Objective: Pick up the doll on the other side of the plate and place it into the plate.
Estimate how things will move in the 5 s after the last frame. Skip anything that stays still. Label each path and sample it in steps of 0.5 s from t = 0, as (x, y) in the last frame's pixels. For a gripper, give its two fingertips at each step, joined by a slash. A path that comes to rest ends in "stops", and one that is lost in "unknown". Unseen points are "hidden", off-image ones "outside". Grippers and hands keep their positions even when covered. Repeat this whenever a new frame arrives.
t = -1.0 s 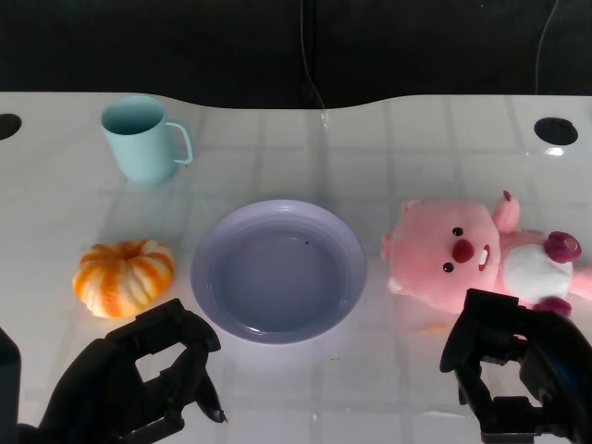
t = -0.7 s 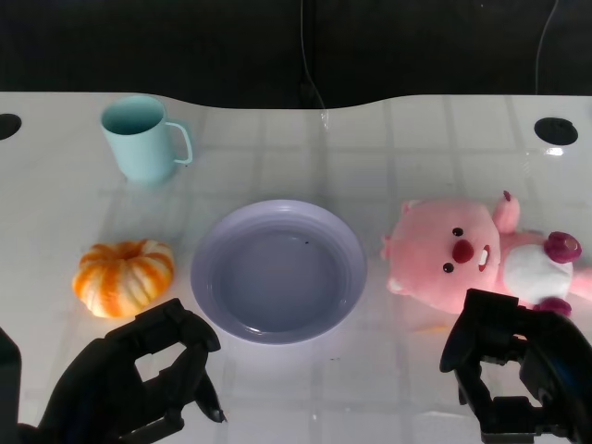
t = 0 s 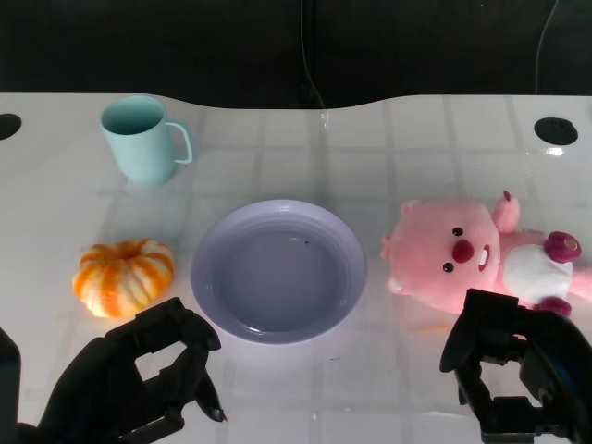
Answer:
pink plush doll: (483, 262) (483, 262) (483, 262) (483, 262) (483, 262) (483, 262) (483, 262) (483, 253) (479, 252) (472, 245) (467, 242)
right gripper: (461, 363)/(445, 370) (456, 359)/(430, 347) (469, 356)/(430, 279) (502, 345)/(467, 238) (516, 326)/(489, 213) (518, 315)/(498, 207) (520, 303)/(507, 201) (511, 298)/(500, 200) (502, 296)/(491, 207) (492, 289)/(481, 209) (485, 281)/(474, 210)

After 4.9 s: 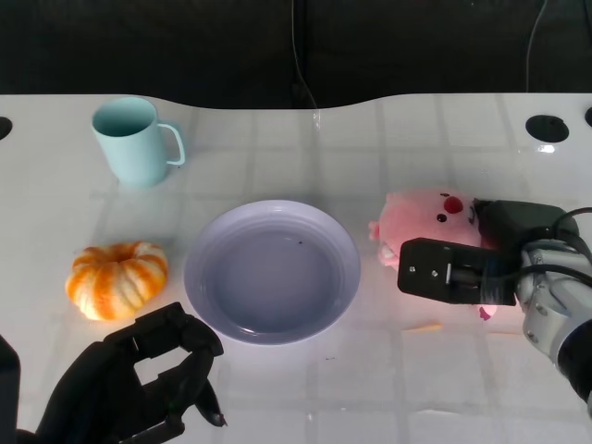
pink plush doll: (467, 241) (464, 243) (454, 251) (448, 230) (458, 205) (398, 198) (324, 219) (287, 232) (270, 232) (273, 247) (274, 253)
purple plate: (278, 271) (278, 271) (271, 273) (269, 272) (266, 272) stops
right gripper: (487, 281)/(475, 209) (481, 282)/(470, 213) (472, 276)/(462, 213) (466, 261)/(455, 189) (477, 242)/(465, 161) (419, 231)/(398, 144) (344, 248)/(323, 165) (312, 256)/(292, 180) (301, 256)/(272, 174) (301, 261)/(275, 177) (305, 268)/(282, 183)

